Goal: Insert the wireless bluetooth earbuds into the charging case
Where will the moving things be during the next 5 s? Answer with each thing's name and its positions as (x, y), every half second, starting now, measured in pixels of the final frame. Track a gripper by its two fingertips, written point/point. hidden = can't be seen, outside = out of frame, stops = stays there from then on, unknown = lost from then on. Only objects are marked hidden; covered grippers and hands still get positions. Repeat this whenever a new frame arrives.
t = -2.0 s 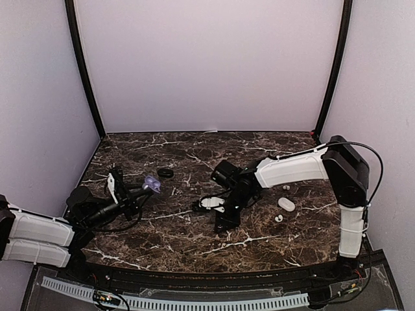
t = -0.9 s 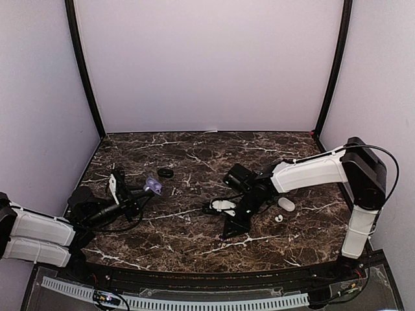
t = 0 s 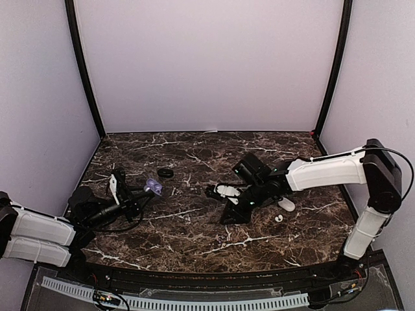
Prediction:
small purple earbud: (222, 238) (222, 238) (222, 238) (222, 239) (225, 244) (225, 246) (225, 246) (226, 247) (225, 245) (224, 240) (221, 226)
robot's right gripper: (221, 223)/(222, 219) (218, 232)/(219, 227) (218, 235)/(219, 230) (222, 241)/(223, 236) (225, 245)/(226, 240) (227, 247)/(228, 241) (228, 250)/(230, 245) (227, 252)/(228, 246) (226, 252)/(227, 246) (222, 242)/(224, 237) (219, 227)/(224, 221)

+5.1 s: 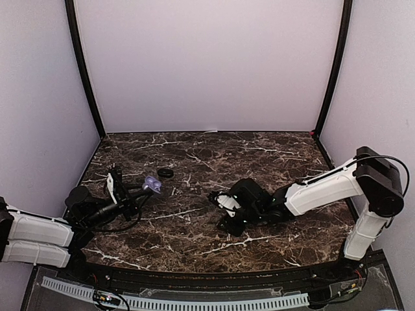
small purple earbud: (220, 224) (220, 224) (220, 224) (220, 224) (220, 224) (220, 223) (220, 223) (220, 225) (220, 227) (221, 233) (222, 233)
robot's left gripper: (147, 186)/(150, 191) (147, 185)/(150, 191) (147, 186)/(150, 191) (147, 186)/(150, 191) (147, 186)/(150, 191) (147, 186)/(150, 191) (147, 186)/(150, 191) (147, 186)/(151, 191) (147, 186)/(151, 192) (148, 188)/(152, 193) (152, 194)/(155, 199)
robot's right gripper: (218, 227)/(224, 220) (221, 216)/(227, 210) (221, 223)/(227, 217) (222, 229)/(226, 223) (220, 230)/(225, 224) (220, 223)/(225, 217) (218, 224)/(223, 219) (217, 227)/(221, 222) (216, 231)/(220, 226) (220, 232)/(223, 229) (220, 228)/(223, 223)

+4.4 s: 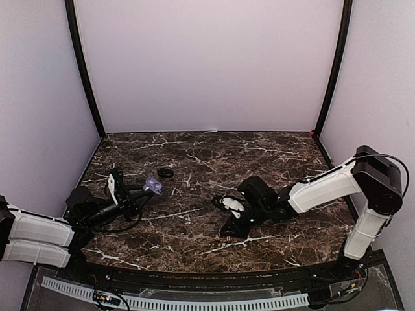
purple charging case: (153, 186) (155, 189) (157, 192) (158, 193) (158, 193) (158, 193) (160, 195) (169, 196) (177, 190) (180, 186) (181, 187)
small purple earbud: (221, 233) (222, 233) (222, 233) (222, 233) (221, 233) (219, 232) (212, 221) (200, 204) (195, 181) (197, 169) (200, 172)
robot's left gripper: (148, 187)/(151, 192) (152, 194)/(155, 199) (152, 194)/(155, 200) (153, 194)/(155, 200) (153, 195)/(156, 200) (153, 195)/(156, 200) (154, 195)/(156, 201) (164, 198)/(166, 205) (171, 188)/(173, 195) (176, 183)/(178, 191) (177, 188)/(178, 197)
robot's right gripper: (221, 233)/(223, 229) (220, 228)/(223, 224) (220, 225)/(225, 221) (220, 229)/(225, 226) (222, 232)/(226, 229) (224, 233)/(227, 231) (218, 222)/(220, 220) (201, 207)/(203, 205) (197, 181)/(199, 180) (200, 169)/(202, 169) (198, 171)/(200, 170)

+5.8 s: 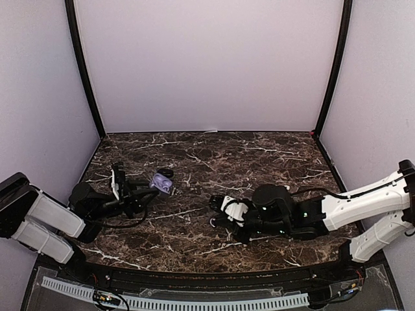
purple charging case: (161, 183) (155, 183) (154, 186) (154, 186) (153, 185) (153, 186) (155, 188) (156, 189) stops
small purple earbud: (213, 222) hidden hidden (239, 237) (239, 237) (239, 237) (239, 237) hidden hidden hidden (236, 233)
robot's left gripper: (155, 184)/(157, 190) (148, 187)/(150, 193) (148, 188)/(150, 193) (148, 187)/(150, 193) (147, 186)/(149, 192) (147, 186)/(149, 192) (149, 188)/(151, 194) (150, 190)/(152, 195) stops
robot's right gripper: (214, 222)/(215, 220) (219, 240)/(218, 238) (233, 235)/(225, 229) (241, 230)/(221, 210) (216, 210)/(226, 179) (230, 224)/(239, 217) (242, 237)/(248, 236) (242, 240)/(248, 239) (239, 238)/(244, 238) (239, 233)/(244, 233) (239, 230)/(245, 230)

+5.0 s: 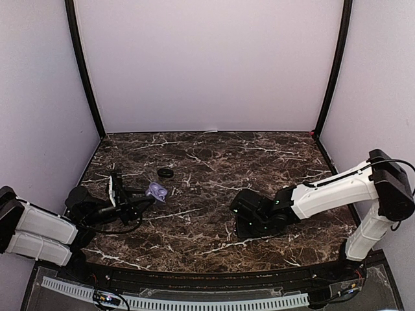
purple charging case: (158, 191) (158, 193) (160, 197) (165, 202) (169, 206) stops
small purple earbud: (236, 233) (235, 233) (233, 233) (229, 236) (227, 239) hidden hidden hidden hidden hidden hidden
robot's left gripper: (151, 192)/(153, 198) (151, 192)/(153, 198) (154, 197)/(156, 203) (165, 207)/(165, 215) stops
robot's right gripper: (239, 230)/(245, 230) (238, 231)/(242, 230) (238, 228)/(240, 228) (228, 227)/(231, 226) (227, 239)/(232, 236) (223, 252)/(227, 247) (224, 244)/(228, 240) (223, 241)/(227, 238) (227, 238)/(228, 237) (224, 239)/(226, 237) (219, 239)/(220, 238)

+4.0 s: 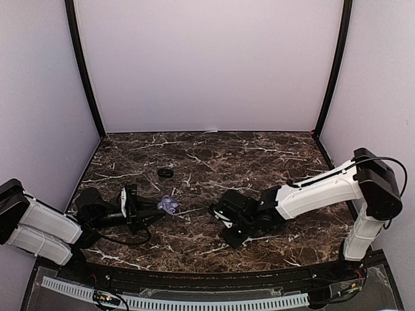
purple charging case: (169, 205) (169, 205) (169, 205) (169, 205) (173, 209) (177, 213) (179, 213) (180, 212) (181, 208) stops
small purple earbud: hidden hidden hidden hidden hidden (185, 216) (182, 215) (183, 211) (183, 207) stops
robot's left gripper: (163, 205)/(165, 212) (163, 205)/(165, 213) (163, 205)/(165, 213) (163, 205)/(165, 213) (166, 212)/(166, 220) (174, 213)/(173, 222) (176, 212)/(175, 221) (178, 209)/(178, 218) (179, 207)/(179, 215) stops
robot's right gripper: (227, 238)/(228, 236) (224, 240)/(225, 237) (218, 239)/(219, 238) (219, 239)/(219, 239) (208, 227)/(208, 227) (189, 221)/(189, 221) (183, 223)/(183, 223) (184, 213)/(184, 213) (185, 212)/(187, 211) (184, 210)/(187, 209) (185, 208)/(188, 208)

